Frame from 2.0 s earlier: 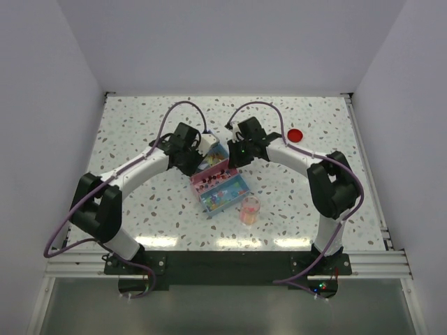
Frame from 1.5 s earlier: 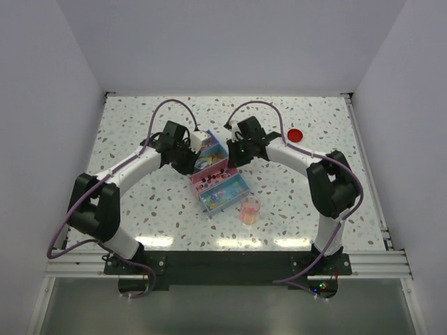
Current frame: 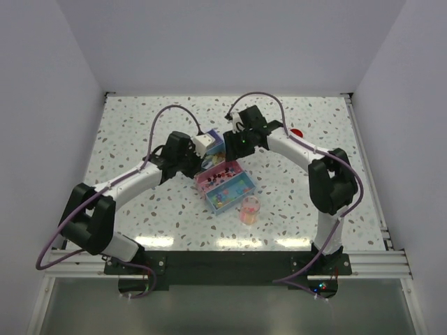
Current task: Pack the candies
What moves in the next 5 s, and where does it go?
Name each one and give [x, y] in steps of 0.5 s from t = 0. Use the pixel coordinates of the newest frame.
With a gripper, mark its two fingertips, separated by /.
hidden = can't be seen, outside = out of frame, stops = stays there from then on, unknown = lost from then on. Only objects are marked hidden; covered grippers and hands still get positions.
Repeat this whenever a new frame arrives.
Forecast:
robot's right gripper: [226, 160]/[235, 157] [228, 156]/[233, 154] [231, 155]/[232, 154] [231, 155]/[232, 155] [231, 156]/[231, 155] [233, 155]/[233, 155] [233, 157]/[233, 157] [231, 158]/[235, 156] [230, 158]/[237, 154] [227, 152]/[239, 146] [236, 142]/[251, 136]

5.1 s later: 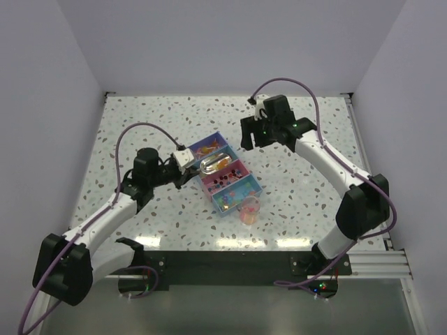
metal scoop: [211, 165] [219, 172] [230, 192] [232, 195] [235, 198] [234, 200] [233, 198] [233, 186] [221, 171] [220, 163] [218, 158]
robot's left gripper: [197, 169]/[199, 172] [203, 172]/[203, 176] [214, 188]/[213, 191] [218, 191]/[218, 194] [221, 191]/[220, 194] [221, 192]/[220, 195] [220, 190]/[220, 193] [220, 180]/[220, 184] [203, 172]/[204, 175] [206, 164]/[207, 167] [205, 163]/[206, 165]
robot's right gripper: [242, 145]/[257, 139] [260, 155]/[278, 153] [264, 158]/[282, 156] [264, 159]/[282, 158] [263, 159]/[281, 157] [263, 159]/[281, 158] [263, 160]/[280, 158] [259, 161]/[275, 160] [243, 156]/[254, 156] [235, 155]/[241, 156] [234, 152]/[234, 152]

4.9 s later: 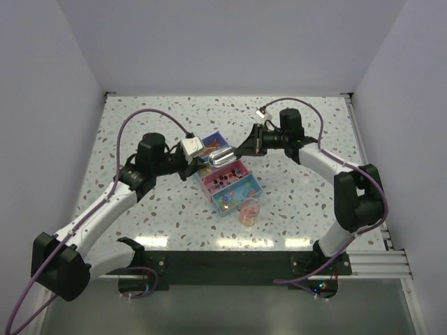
blue and pink compartment candy tray: [224, 174] [224, 174] [224, 174] [224, 174] [224, 174] [224, 174] [223, 174] [216, 177] [212, 181] stops
metal scoop: [219, 158] [216, 158] [216, 159] [214, 163] [205, 149] [203, 156] [200, 162] [194, 167] [189, 173] [196, 173] [199, 175]
robot's left gripper: [205, 163]/[206, 165] [204, 163]/[207, 171] [203, 164]/[205, 167] [201, 167]/[203, 169] [193, 155]/[194, 157] [194, 157]/[195, 160] [192, 161]/[193, 164] [185, 164]/[186, 166] [180, 171]/[181, 173] [187, 171]/[188, 173] [188, 174]/[189, 177]
robot's right gripper: [234, 153]/[235, 153] [232, 150]/[232, 150] [231, 150]/[231, 150] [231, 155]/[231, 155] [234, 143]/[240, 144] [234, 151]/[242, 149] [233, 153]/[235, 152] [227, 156]/[227, 156] [223, 159]/[223, 159] stops

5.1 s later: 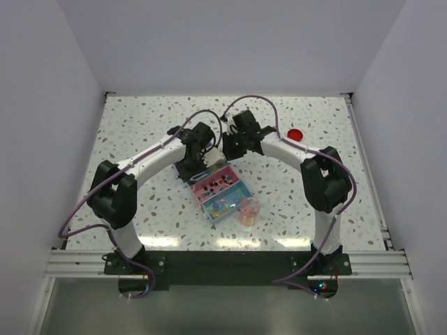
metal scoop: [199, 175] [201, 175] [203, 173] [204, 171] [205, 169] [207, 168] [208, 167] [207, 167] [208, 167] [212, 164] [215, 160]
robot's left gripper: [185, 180]/[186, 182] [189, 184]/[190, 185] [197, 172]/[199, 174] [201, 172]/[203, 173] [200, 175]/[202, 176] [200, 174]/[201, 175] [201, 175]/[202, 176] [199, 174]/[200, 176] [199, 176]/[201, 177] [201, 174]/[203, 175] [200, 165]/[201, 167]
robot's right gripper: [222, 160]/[222, 160] [222, 158]/[223, 158] [222, 158]/[222, 158] [221, 158]/[221, 158] [222, 157]/[222, 157] [222, 157]/[222, 157] [223, 156]/[223, 156] [223, 156]/[223, 156] [223, 159]/[226, 158] [220, 159]/[233, 155] [237, 143]/[252, 140]

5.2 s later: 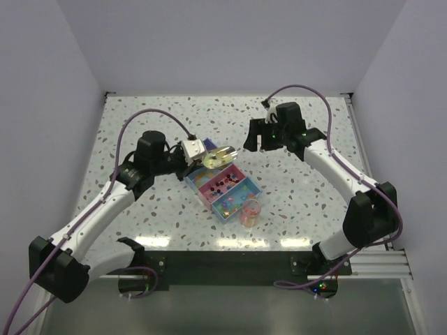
metal scoop: [216, 159] [227, 185] [230, 203] [232, 204] [234, 204] [235, 204] [224, 188] [208, 172] [198, 170] [196, 175] [194, 176]
robot's left gripper: [202, 163]/[203, 166] [215, 191]/[215, 194] [216, 197]/[216, 200] [219, 195]/[218, 198] [221, 195]/[221, 198] [222, 197]/[222, 200] [214, 180]/[214, 183] [187, 166]/[188, 168] [184, 171]/[186, 173] [183, 172]/[184, 174] [187, 173]/[189, 175]
robot's right gripper: [244, 146]/[261, 144] [261, 159]/[279, 160] [265, 162]/[283, 164] [265, 163]/[284, 165] [266, 163]/[284, 165] [265, 163]/[284, 165] [261, 166]/[277, 167] [254, 159]/[269, 160] [241, 160]/[254, 159] [229, 157]/[237, 155] [228, 159]/[230, 159]

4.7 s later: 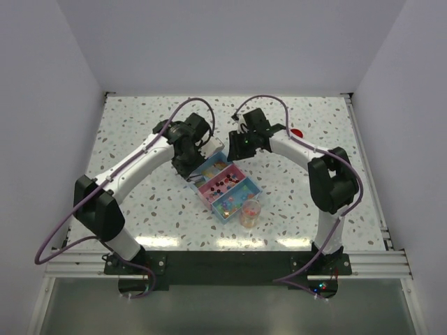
robot's left gripper: [185, 175]/[186, 177] [190, 173]/[192, 175] [192, 174]/[193, 176] [192, 177]/[194, 179] [194, 176]/[196, 178] [193, 176]/[195, 177] [193, 176]/[195, 177] [193, 176]/[196, 177] [188, 176]/[190, 177] [188, 177]/[190, 178] [189, 181]/[191, 183]
robot's right gripper: [229, 159]/[235, 158] [228, 159]/[228, 159] [227, 159]/[227, 159] stops

